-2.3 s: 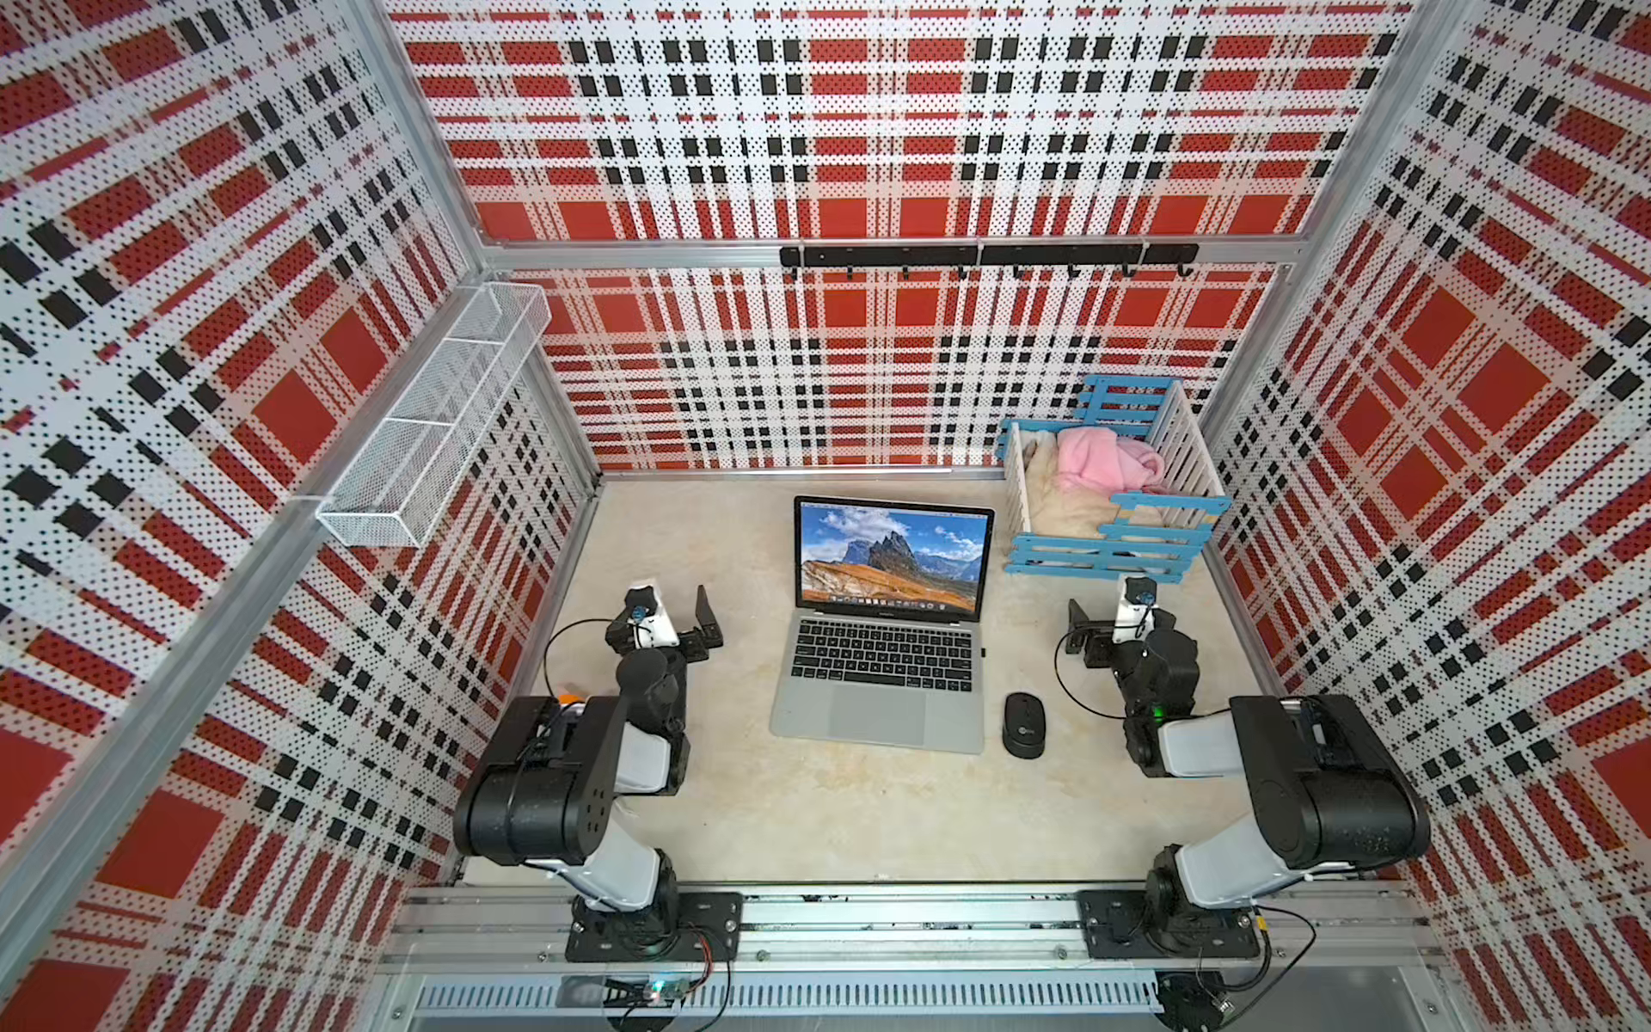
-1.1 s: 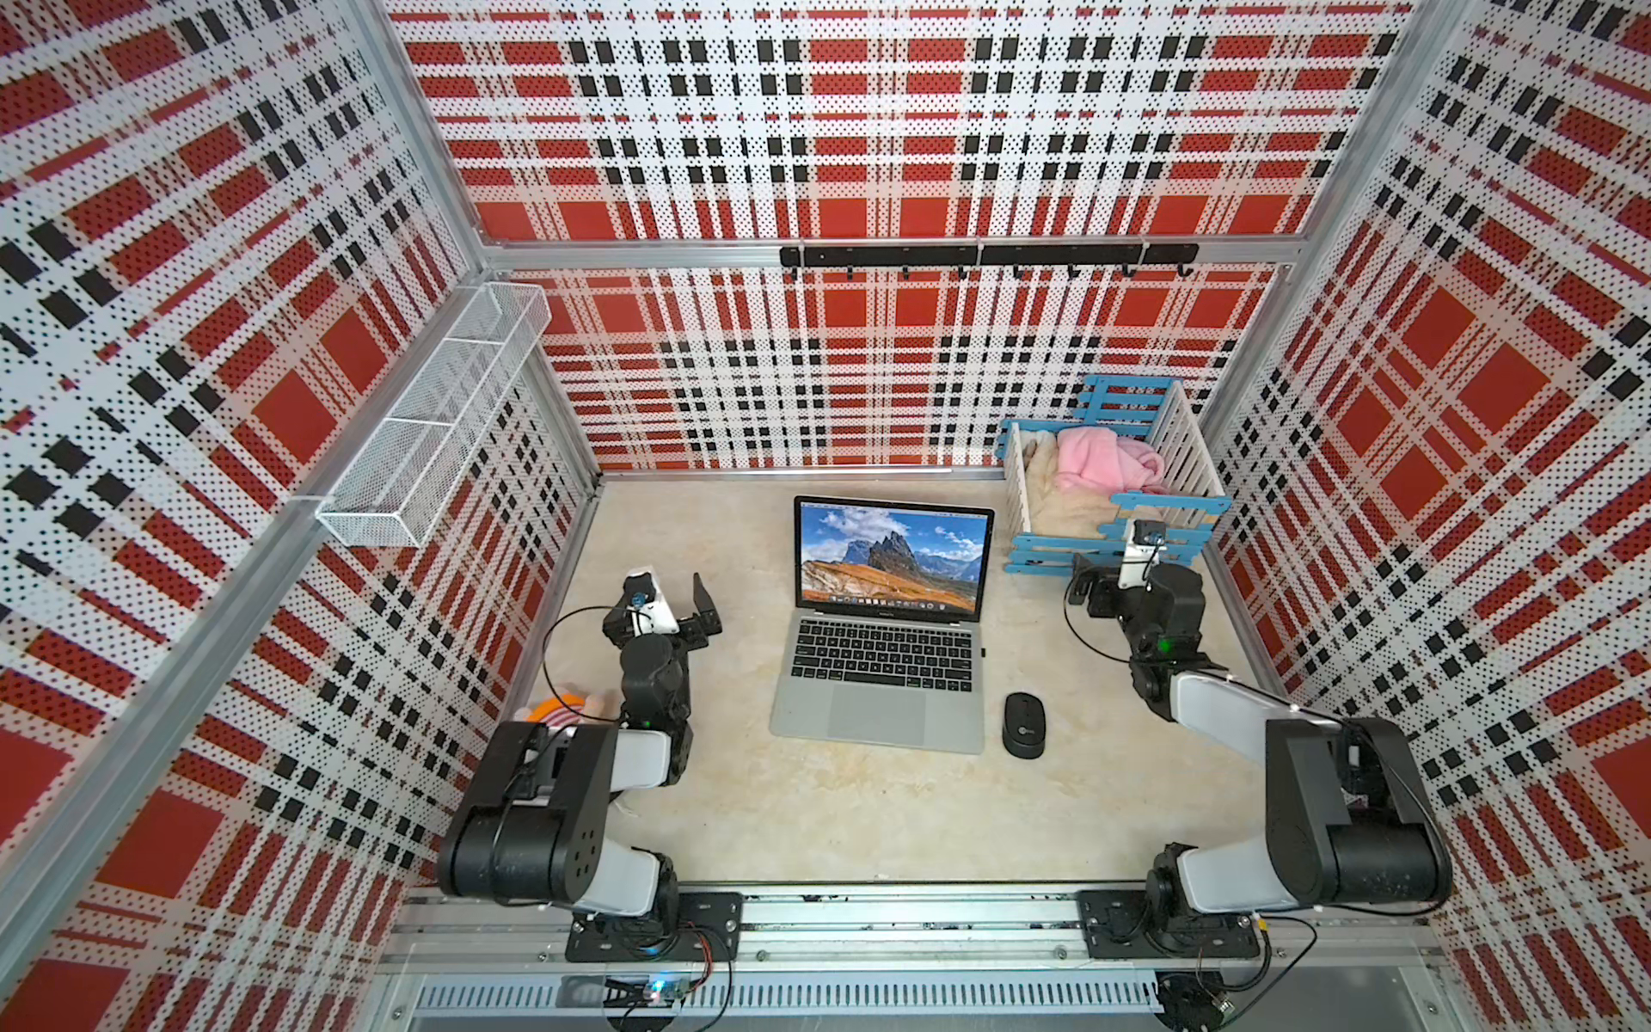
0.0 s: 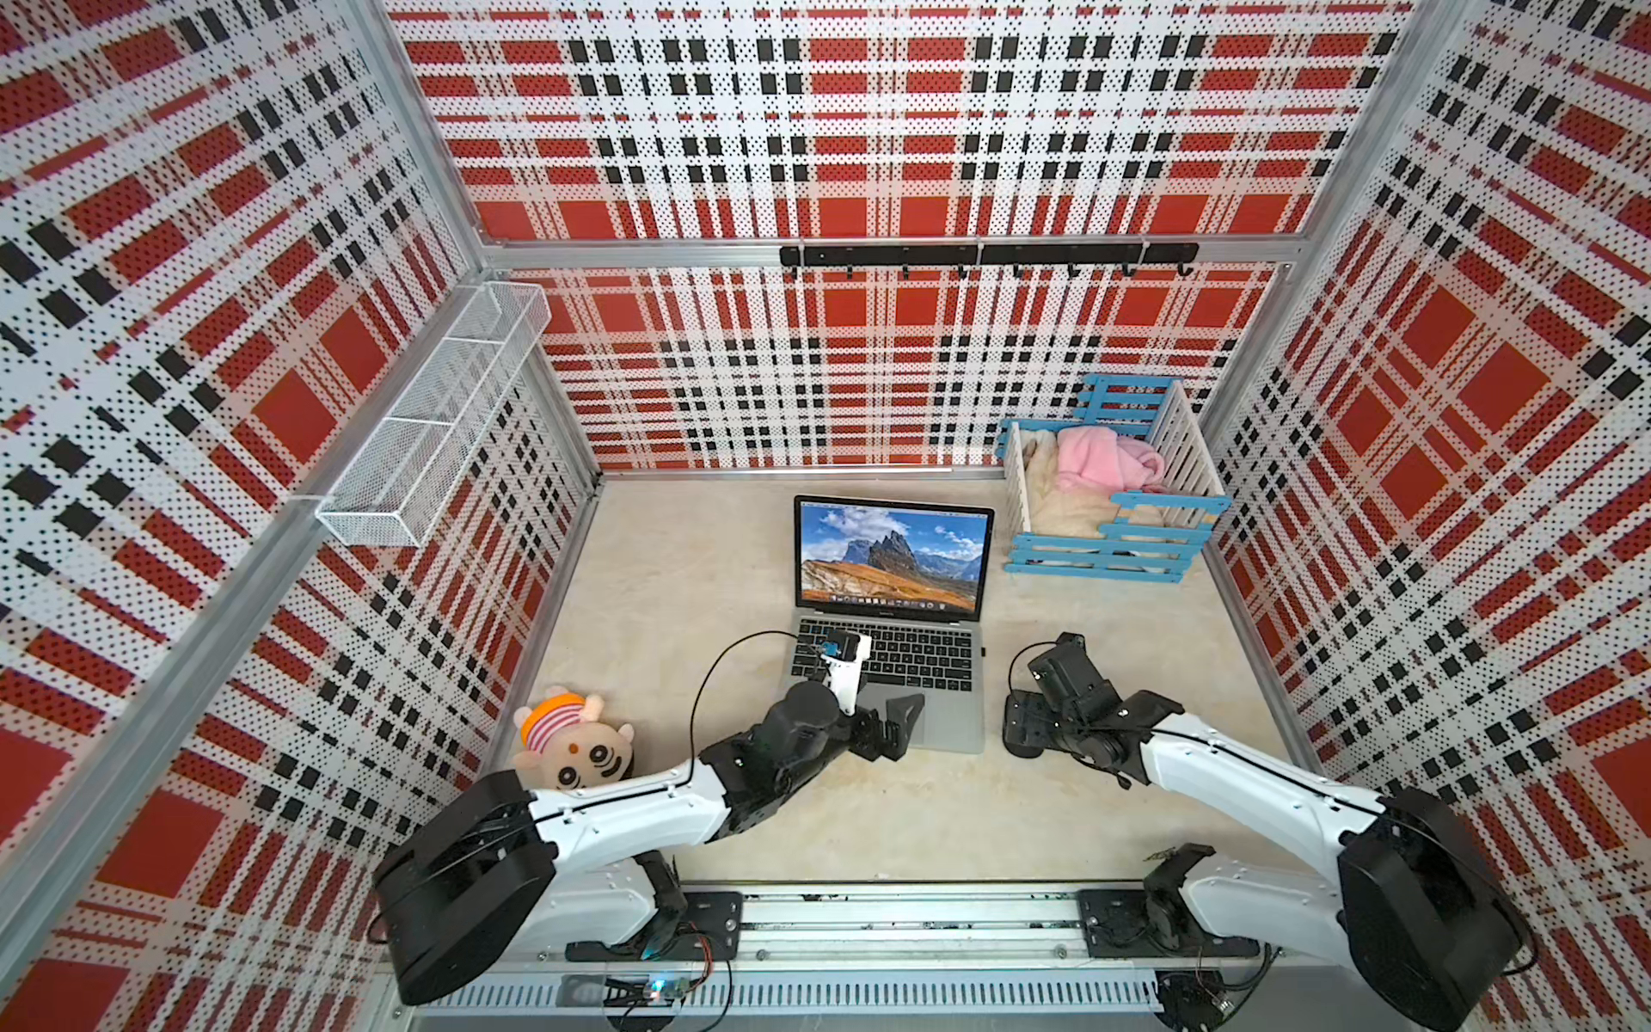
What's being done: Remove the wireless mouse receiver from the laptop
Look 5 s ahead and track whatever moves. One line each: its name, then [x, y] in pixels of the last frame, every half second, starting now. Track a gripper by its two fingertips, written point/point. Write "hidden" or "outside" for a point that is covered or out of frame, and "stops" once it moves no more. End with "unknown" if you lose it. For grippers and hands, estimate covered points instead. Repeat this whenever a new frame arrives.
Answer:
black wireless mouse: [1024, 725] [1022, 725] [1022, 725] [992, 676] [941, 650] [901, 647] [898, 638] [886, 655] [874, 673] stops
robot's left gripper: [863, 677]/[919, 697] [865, 689]/[921, 710] [861, 692]/[917, 713] [847, 682]/[902, 698] [830, 626]/[862, 622] [849, 647]/[874, 643] [847, 592]/[889, 654] [838, 585]/[856, 654] [854, 637]/[854, 701] [857, 652]/[856, 700] [858, 673]/[857, 691]
robot's right gripper: [1011, 714]/[1073, 725] [1001, 717]/[1060, 726] [1004, 725]/[1046, 731] [992, 696]/[1035, 697] [921, 663]/[952, 635] [882, 668]/[904, 630] [908, 653]/[923, 631] [894, 684]/[885, 666] [874, 690]/[861, 676] stops

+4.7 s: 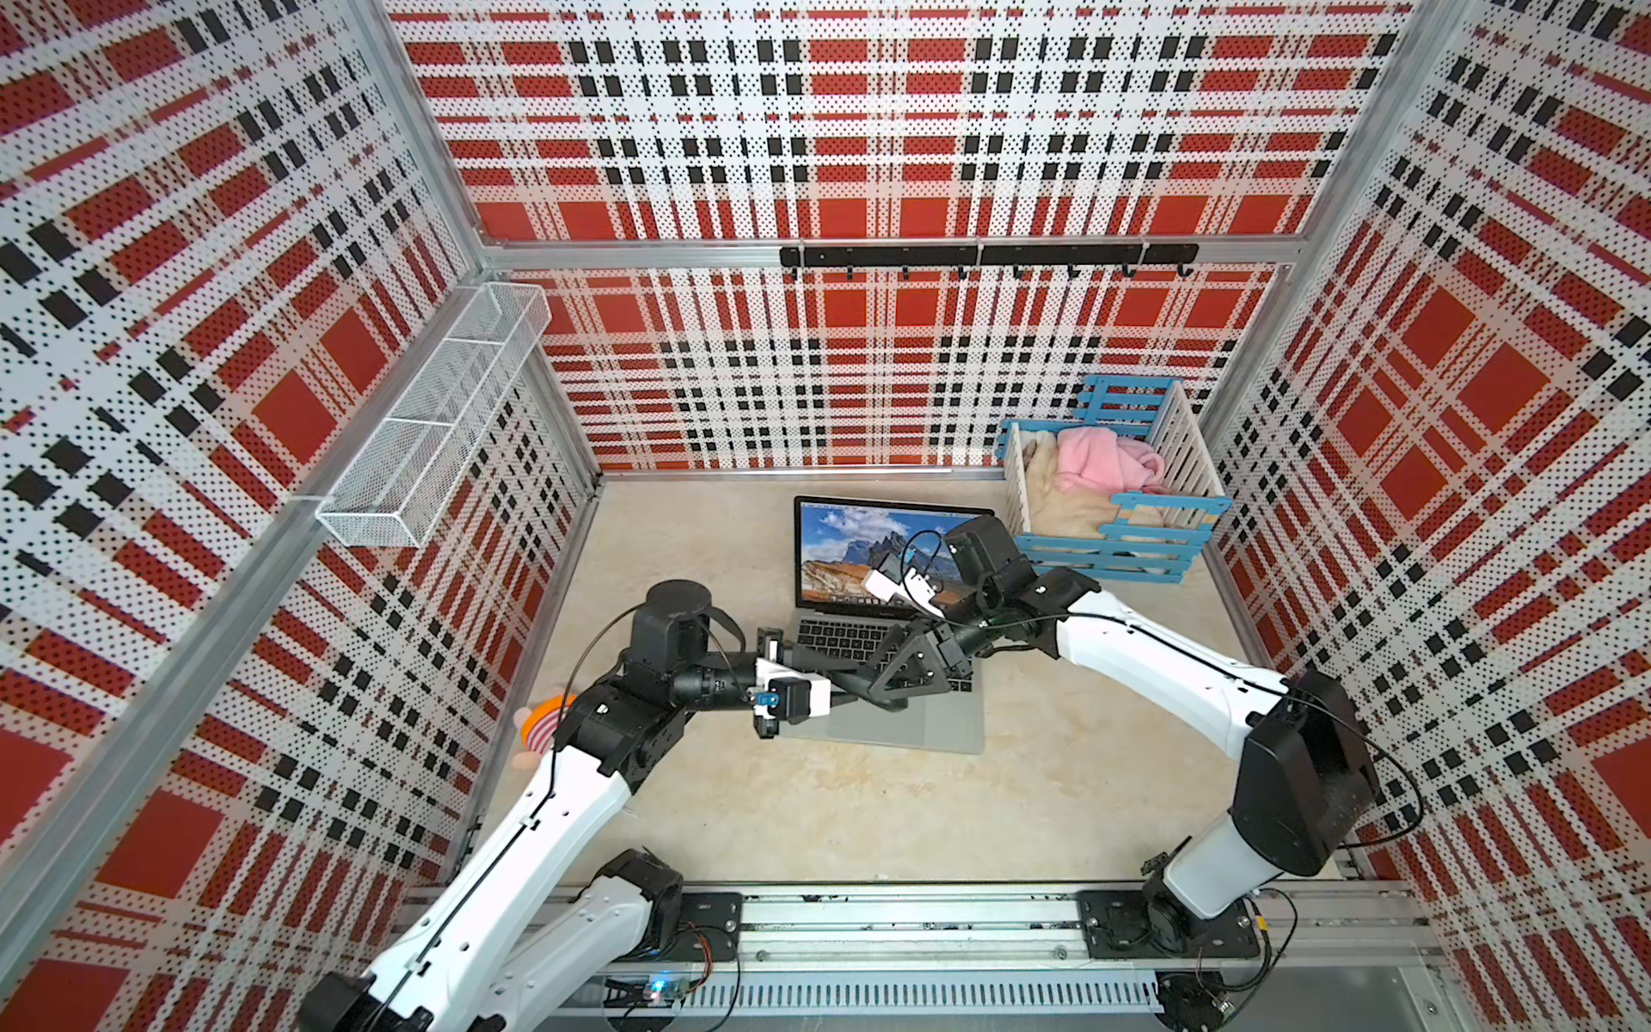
black wireless mouse: [875, 684] [882, 679] [869, 568] [869, 570] [887, 604] [885, 606] stops
black battery cover: hidden hidden [890, 560] [887, 565] [908, 602] [906, 603] stops
robot's left gripper: [857, 666]/[856, 693] [861, 668]/[861, 687] [832, 568]/[839, 581] [850, 568]/[854, 567] [876, 602]/[880, 600] [872, 604]/[876, 603] stops
robot's right gripper: [871, 696]/[859, 686] [872, 692]/[855, 675] [945, 549]/[975, 522] [936, 568]/[961, 553] [903, 606]/[923, 596] [892, 613]/[912, 609] [891, 615]/[905, 615] [892, 625]/[901, 625] [888, 624]/[905, 626] [900, 622]/[920, 624] [906, 623]/[919, 624]

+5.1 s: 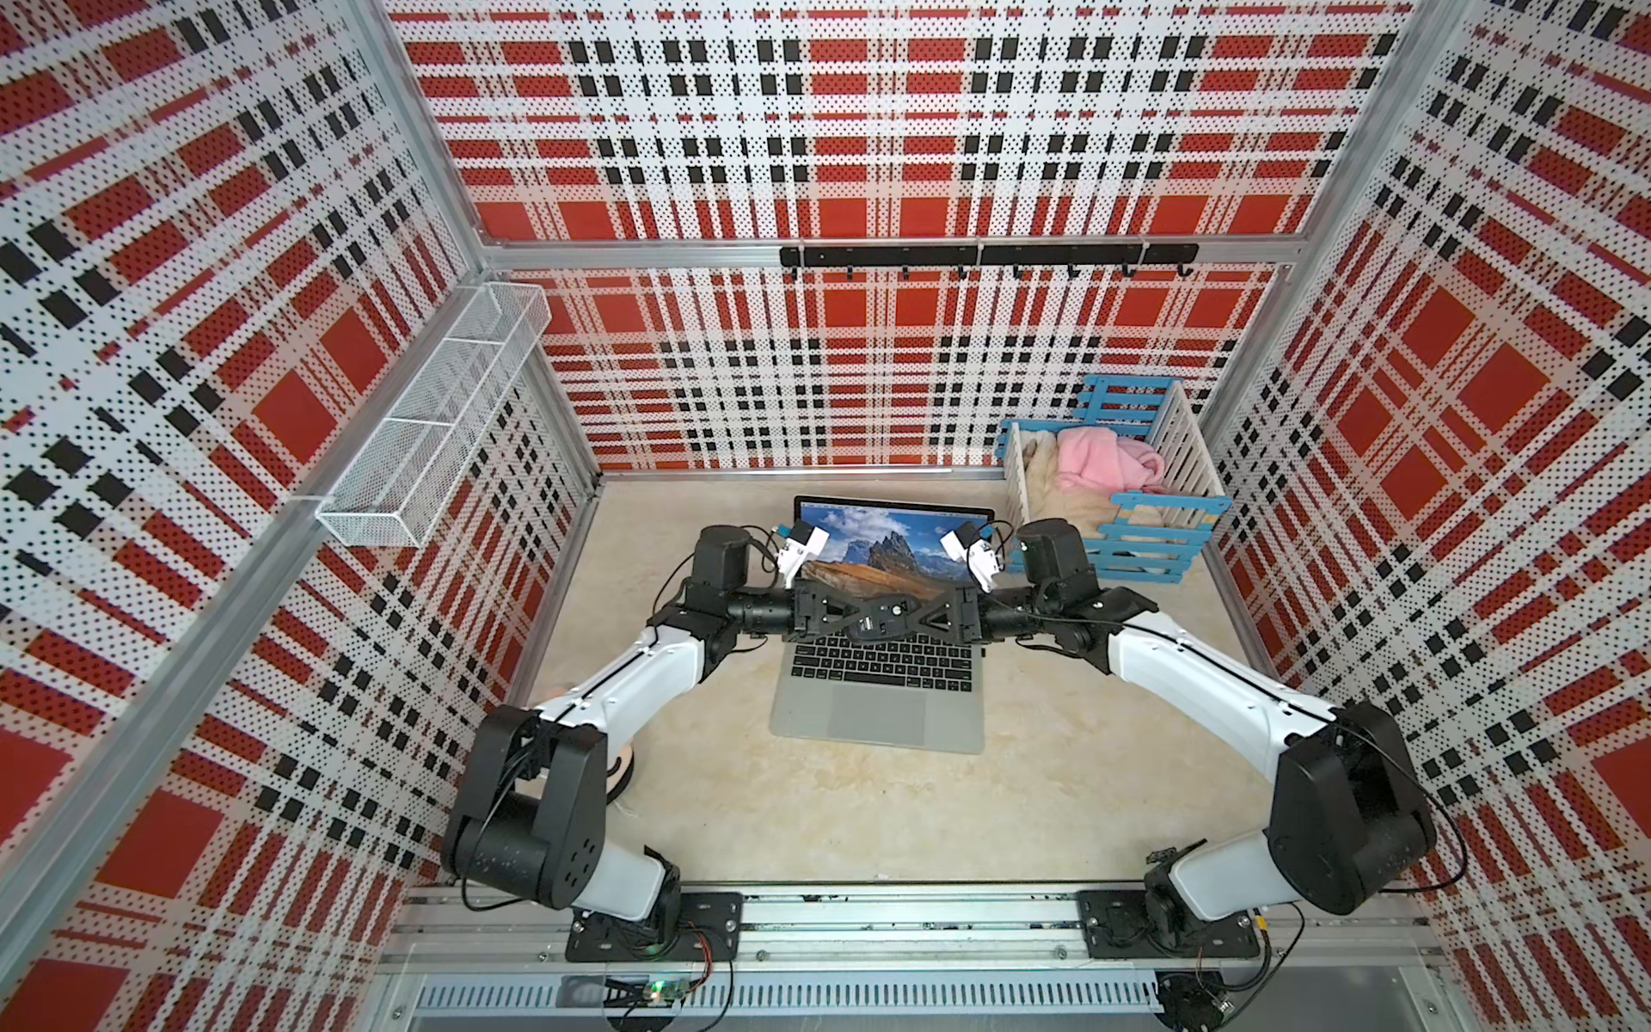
black wireless mouse: [880, 617] [880, 617] [877, 619] [904, 704] [911, 782] [910, 768] stops
black battery cover: [903, 614] [908, 614] [921, 606] [1001, 642] [1053, 676] stops
robot's left gripper: [863, 613]/[868, 611] [862, 614]/[866, 612] [861, 618]/[866, 615] [890, 703]/[897, 701] [895, 778]/[903, 776] [892, 759]/[899, 756] [881, 756]/[893, 750] [868, 748]/[886, 739] [826, 677]/[849, 669] [786, 645]/[814, 644] [778, 656]/[805, 657]
robot's right gripper: [907, 623]/[919, 624] [912, 617]/[917, 617] [916, 610]/[917, 610] [991, 636]/[995, 636] [1048, 677]/[1051, 677] [1049, 675]/[1053, 674] [1040, 676]/[1051, 674] [1029, 681]/[1054, 676] [1003, 642]/[1034, 633] [998, 669]/[1013, 642] [987, 660]/[994, 632]

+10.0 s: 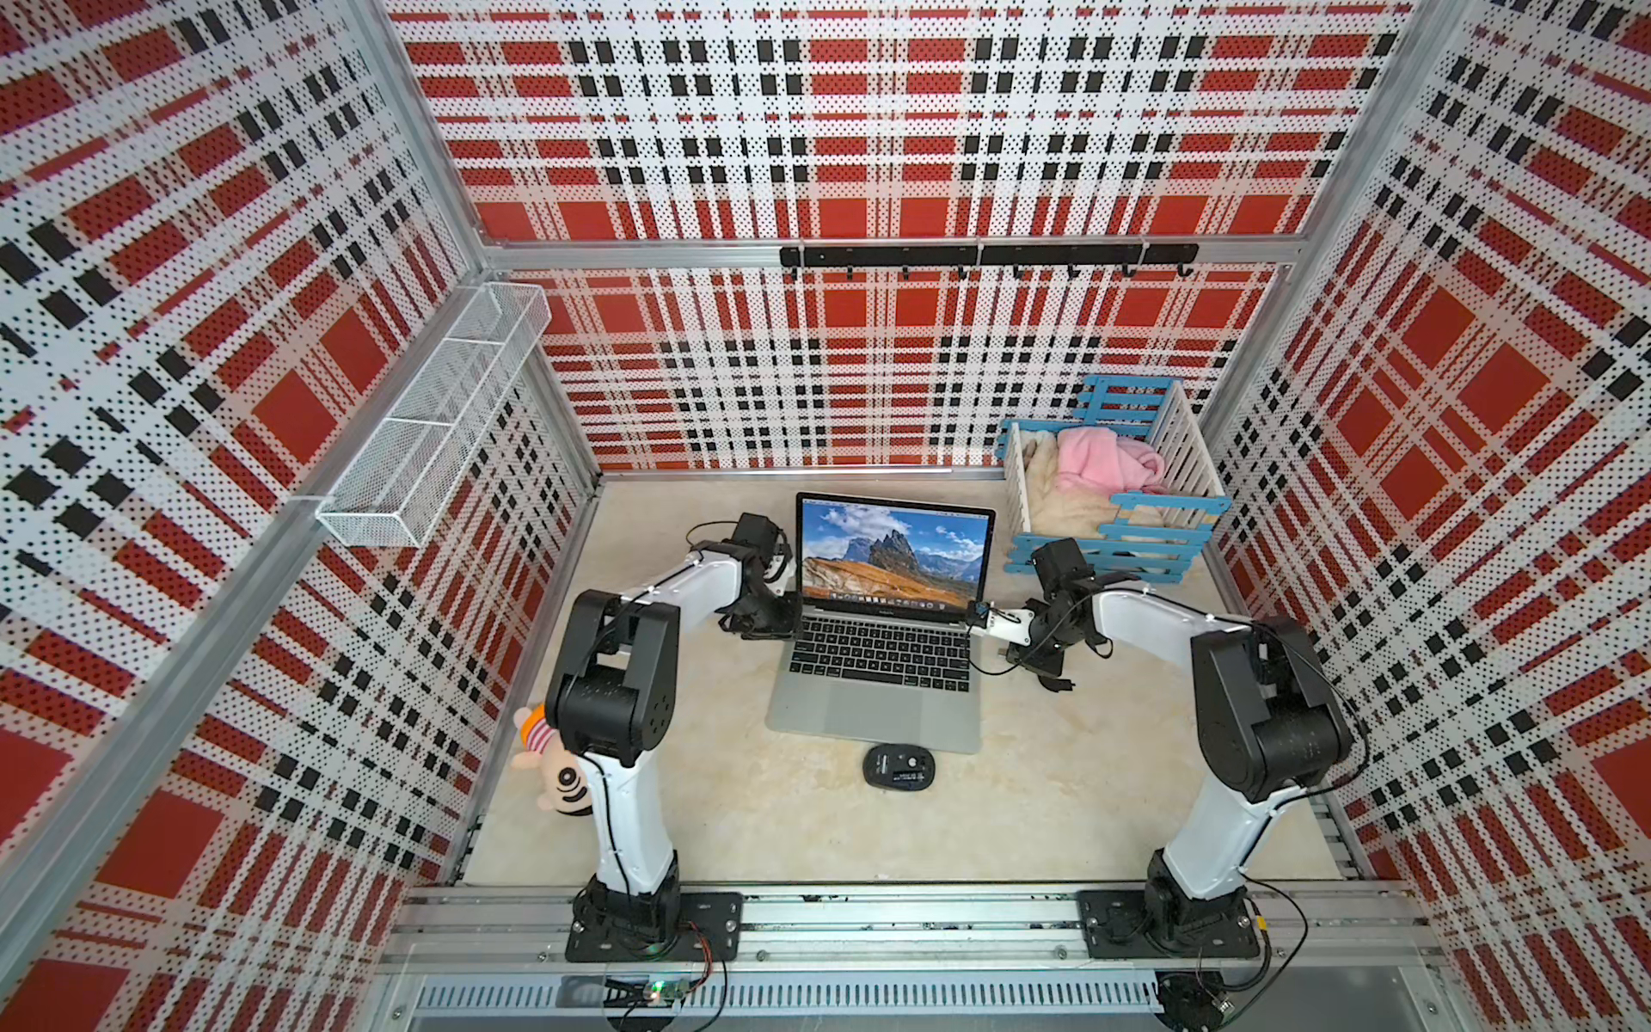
small black USB receiver: [1006, 655] [960, 640] [898, 632] [893, 630] [893, 630] [893, 630] [895, 627] [903, 609] [895, 570] stops
robot's left gripper: [779, 634]/[803, 635] [821, 604]/[840, 598] [888, 631]/[901, 627] [894, 642]/[906, 638] [902, 640]/[910, 638] [905, 644]/[909, 643] [905, 643]/[907, 642] [900, 613]/[901, 613] [890, 574]/[891, 575] stops
robot's right gripper: [1012, 659]/[1014, 650] [972, 654]/[973, 644] [918, 645]/[919, 633] [917, 646]/[917, 634] [915, 647]/[915, 635] [915, 646]/[915, 635] [917, 648]/[919, 626] [943, 556]/[972, 521] [932, 526]/[944, 527] [902, 562]/[906, 561] [895, 569]/[899, 568]

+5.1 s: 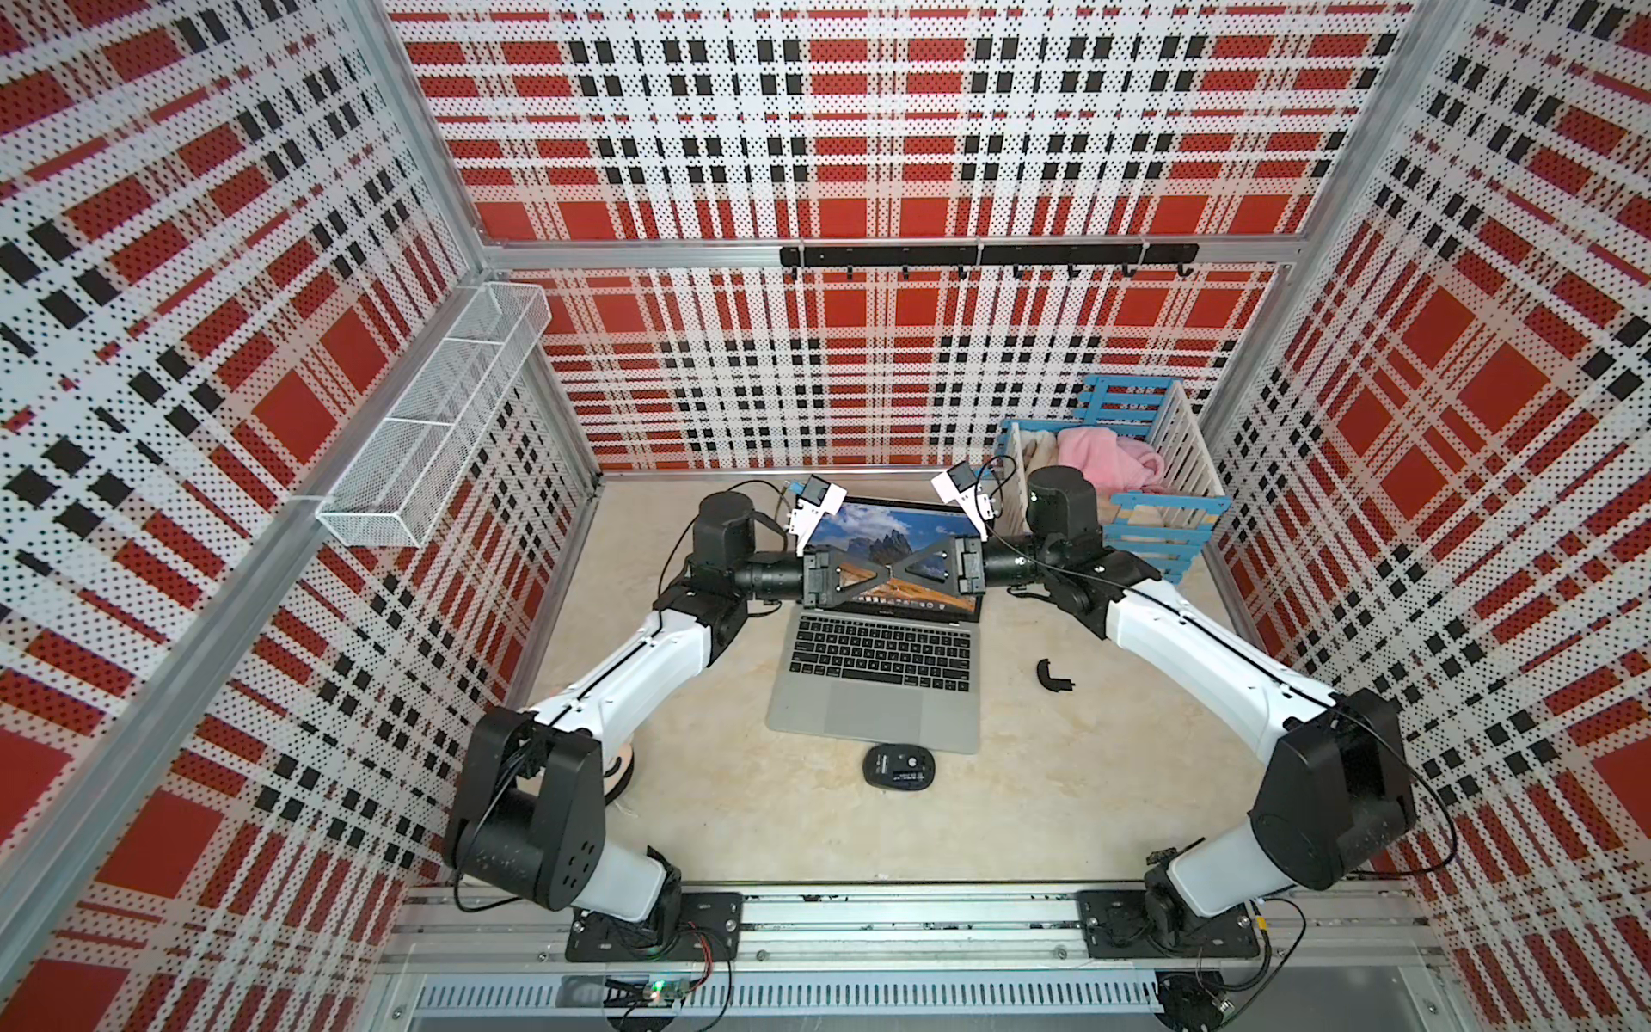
black wireless mouse: [898, 766] [898, 766] [898, 766] [898, 766] [898, 766] [898, 766] [898, 767] [908, 773] [938, 787] stops
robot's left gripper: [888, 575]/[889, 575] [885, 577]/[886, 577] [880, 575]/[882, 577] [866, 607]/[887, 617] [893, 709]/[910, 760] [890, 734]/[896, 808] [893, 739]/[894, 810] [906, 746]/[907, 791] [947, 763]/[948, 816] [929, 759]/[938, 814] [933, 758]/[941, 815]
robot's right gripper: [892, 572]/[897, 570] [889, 575]/[891, 574] [888, 574]/[889, 574] [949, 592]/[953, 591] [988, 636]/[992, 634] [985, 630]/[989, 628] [980, 629]/[984, 627] [979, 625]/[983, 623] [989, 620]/[993, 618] [990, 631]/[994, 629] [988, 659]/[993, 658]

